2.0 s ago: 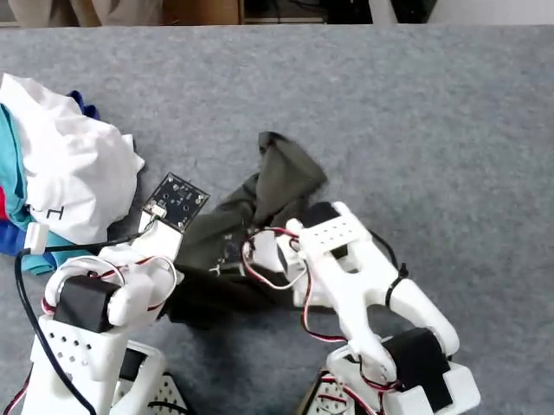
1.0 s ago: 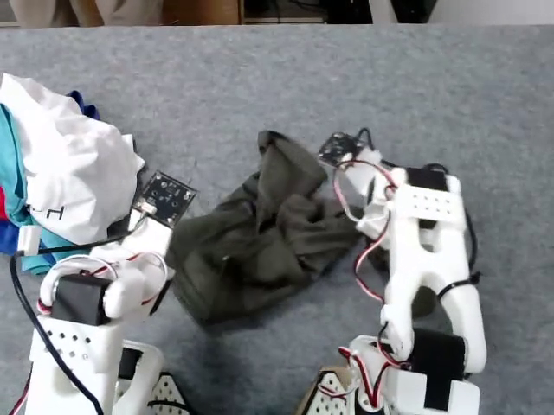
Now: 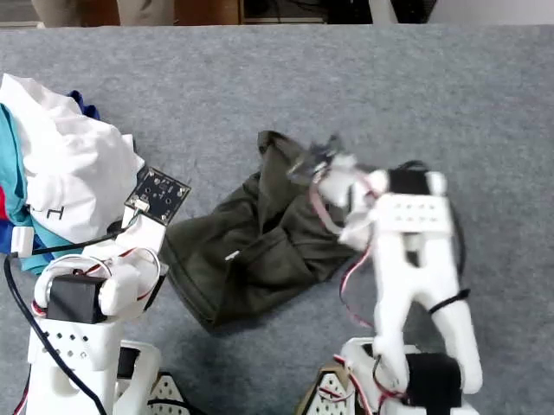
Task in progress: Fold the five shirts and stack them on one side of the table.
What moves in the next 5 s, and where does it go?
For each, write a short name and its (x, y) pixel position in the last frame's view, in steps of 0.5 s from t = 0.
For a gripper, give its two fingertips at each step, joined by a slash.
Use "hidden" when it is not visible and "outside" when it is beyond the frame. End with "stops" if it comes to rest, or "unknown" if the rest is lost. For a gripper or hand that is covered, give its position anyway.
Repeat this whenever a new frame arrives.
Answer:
dark olive green shirt: (272, 235) (276, 233) (279, 232) (283, 230) (293, 226) stops
left gripper: (140, 284)/(145, 310) (145, 276)/(156, 294) (151, 267)/(167, 279) (156, 259)/(177, 264) (228, 234)/(253, 239) (274, 224)/(301, 229) (279, 233)/(306, 236) (275, 238)/(300, 239) (272, 242)/(292, 241) (274, 240)/(283, 239) (273, 232)/(278, 232)
right gripper: (357, 233)/(374, 213) (365, 216)/(379, 201) (374, 198)/(384, 188) (383, 180)/(390, 176) (429, 177)/(436, 176) (441, 175)/(448, 175) stops

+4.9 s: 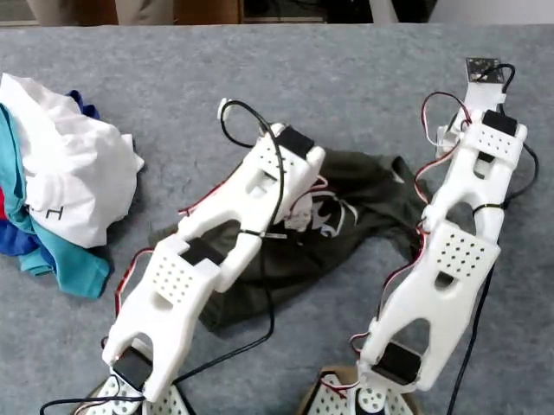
dark olive green shirt: (293, 226) (291, 215) (289, 204) (279, 214) (281, 218) (282, 220) (279, 221) (276, 222) stops
left gripper: (276, 239)/(281, 239) (259, 202)/(265, 202) (242, 165)/(248, 165) (186, 163)/(194, 162) (173, 187)/(180, 185) (158, 200)/(164, 198) (147, 204)/(152, 202) (135, 208)/(141, 206) (124, 213)/(129, 210) stops
right gripper: (441, 175)/(448, 175) (449, 171)/(461, 170) (456, 167)/(474, 165) (491, 138)/(512, 132) (512, 154)/(532, 138) (435, 218)/(450, 199) (404, 238)/(421, 220) (373, 258)/(392, 240) (343, 278)/(364, 261) (344, 275)/(365, 259) (345, 272)/(366, 258)

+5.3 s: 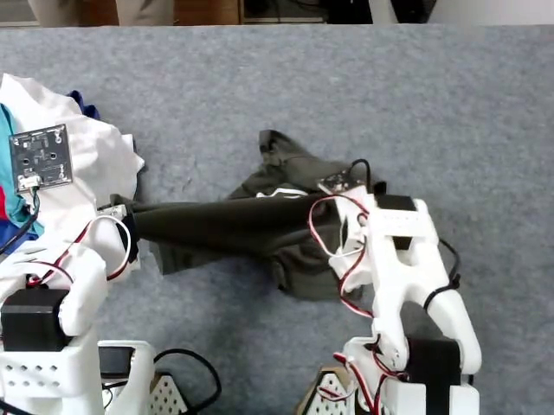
dark olive green shirt: (274, 222) (274, 222) (274, 222) (274, 222) (272, 220) (259, 191) (265, 139) (288, 161) (314, 171) (340, 171) (365, 194)
left gripper: (124, 212)/(129, 209) (124, 212)/(129, 209) (124, 212)/(129, 209) (124, 211)/(129, 209) (113, 202)/(119, 199) (75, 160)/(82, 158) (34, 103)/(41, 101) outside (35, 36)/(66, 31) (98, 70)/(128, 68) (205, 127)/(232, 130)
right gripper: (345, 271)/(367, 257) (341, 276)/(362, 261) (343, 277)/(360, 265) (349, 276)/(359, 268) (358, 256)/(364, 252) (414, 173)/(420, 168) outside outside outside outside outside

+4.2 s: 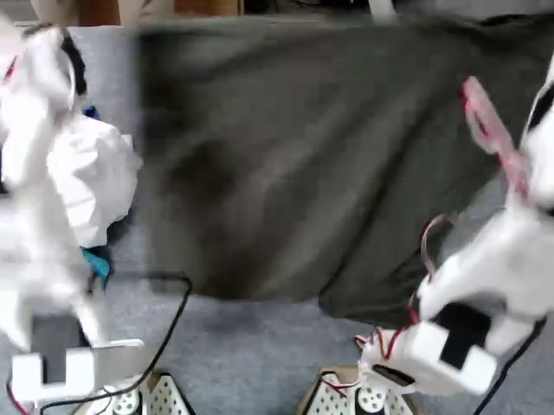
dark olive green shirt: (325, 157) (350, 180) (375, 203) (385, 212) (385, 211) (386, 211) (391, 213) stops
left gripper: (35, 36)/(66, 31) (141, 93)/(170, 93) (247, 150)/(274, 154) (293, 184)/(312, 188) (298, 202)/(307, 204) (290, 220)/(298, 222) (288, 243)/(296, 245) (295, 251)/(307, 252) (303, 219)/(321, 217) (310, 186)/(336, 182) (318, 169)/(334, 163)
right gripper: outside outside outside outside (545, 199)/(551, 201) (533, 194)/(539, 197) (513, 186)/(520, 190) (512, 186)/(519, 189) (510, 185)/(517, 188) (508, 184)/(515, 188) (504, 182)/(511, 186)

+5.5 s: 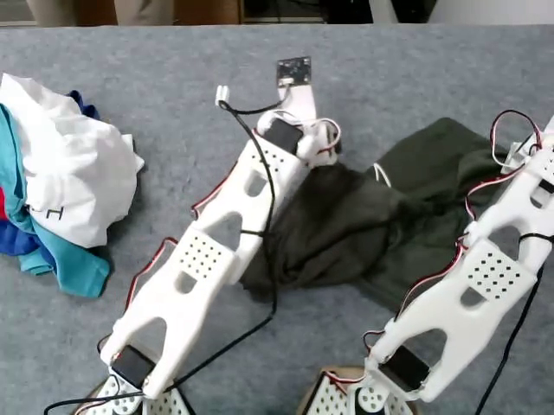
dark olive green shirt: (393, 215) (394, 216) (394, 216) (394, 216) (392, 215) (385, 212) (373, 207) (363, 200) (366, 209) (368, 216) (367, 216)
left gripper: (314, 169)/(338, 159) (320, 179)/(345, 177) (320, 182)/(343, 179) (323, 184)/(339, 185) (323, 178)/(330, 179) (311, 157)/(318, 157) (292, 128)/(299, 128) (280, 101)/(287, 100) (262, 155)/(269, 155) (248, 188)/(256, 187) (246, 183)/(267, 177)
right gripper: (504, 182)/(511, 186) (504, 182)/(511, 186) (504, 182)/(511, 186) (504, 182)/(511, 186) (504, 182)/(511, 186) (503, 182)/(510, 186) (502, 182)/(509, 185) (498, 177)/(505, 180) (490, 176)/(497, 178) (484, 175)/(490, 177) (481, 175)/(488, 177)

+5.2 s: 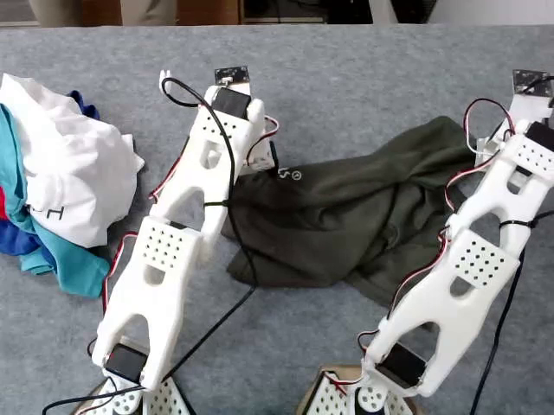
left gripper: (247, 183)/(276, 174) (252, 177)/(280, 163) (264, 183)/(278, 179) (268, 186)/(276, 185) (259, 181)/(279, 177) (257, 182)/(270, 179) (252, 185)/(265, 184) (244, 189)/(264, 188) (245, 192)/(267, 193) (252, 195)/(273, 196) (256, 194)/(266, 195)

